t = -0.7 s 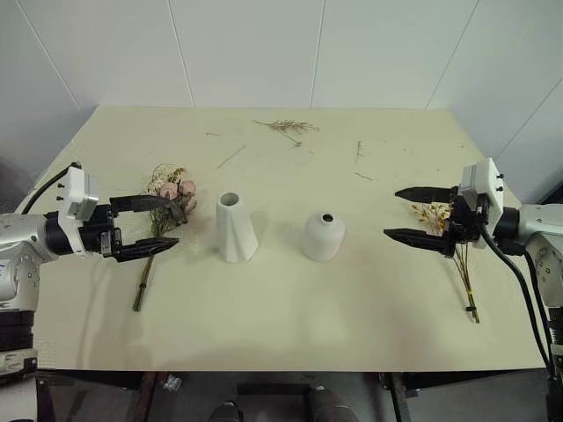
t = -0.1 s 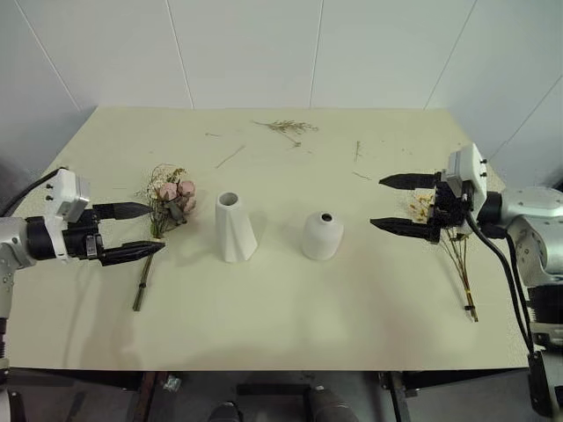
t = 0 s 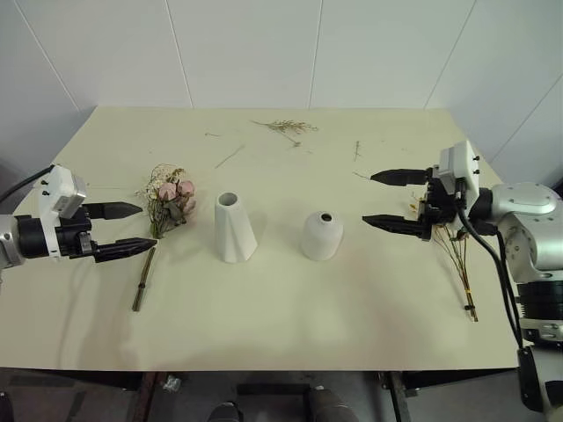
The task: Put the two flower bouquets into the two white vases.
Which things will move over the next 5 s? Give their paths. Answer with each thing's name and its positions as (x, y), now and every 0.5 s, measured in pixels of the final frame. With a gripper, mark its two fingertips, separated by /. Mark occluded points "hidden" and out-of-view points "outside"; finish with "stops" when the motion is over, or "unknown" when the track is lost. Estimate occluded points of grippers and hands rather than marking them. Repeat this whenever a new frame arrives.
pink rose bouquet: (165, 215) (165, 215) (165, 215) (165, 215) (162, 203) (153, 139) (144, 76) (143, 42) (161, 53) (186, 66) (221, 123)
left gripper: (143, 209)/(157, 242) (153, 242)/(162, 257) (161, 259)/(167, 263) (166, 253)/(172, 257) (162, 240)/(165, 243) (170, 184)/(174, 187) (178, 128)/(183, 131) (192, 100)/(197, 104) (212, 118)/(218, 123) (229, 143)/(234, 148) (214, 165)/(226, 194)
right gripper: (369, 178)/(362, 218) (353, 174)/(346, 216) (343, 174)/(336, 218) (342, 176)/(336, 222) (342, 173)/(338, 222) (352, 172)/(346, 220) (362, 171)/(355, 218) (371, 170)/(362, 216) (376, 169)/(366, 215) (378, 168)/(367, 214) (380, 171)/(368, 216)

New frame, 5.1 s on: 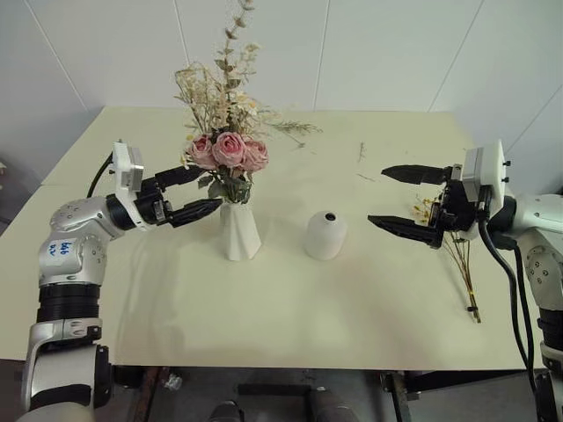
yellow dried flower bouquet: (449, 236) (449, 236) (451, 236) (454, 236) (442, 187) (421, 115) (398, 72) (381, 83) (363, 93) (353, 113) (354, 115)
left gripper: (208, 168)/(223, 202) (210, 192)/(212, 232) (207, 206)/(205, 251) (200, 210)/(200, 257) (194, 203)/(197, 249) (195, 191)/(198, 234) (197, 183)/(202, 222) (201, 181)/(207, 221) (205, 179)/(213, 219) (208, 178)/(216, 216) (208, 178)/(216, 216)
right gripper: (381, 172)/(368, 217) (455, 217)/(432, 243) (472, 253)/(458, 263) (461, 268)/(457, 273) (442, 231)/(438, 235) (405, 176)/(401, 180) (357, 147)/(353, 152) (345, 153)/(340, 158) (332, 159)/(328, 163) (328, 173)/(324, 178) (328, 175)/(324, 179)

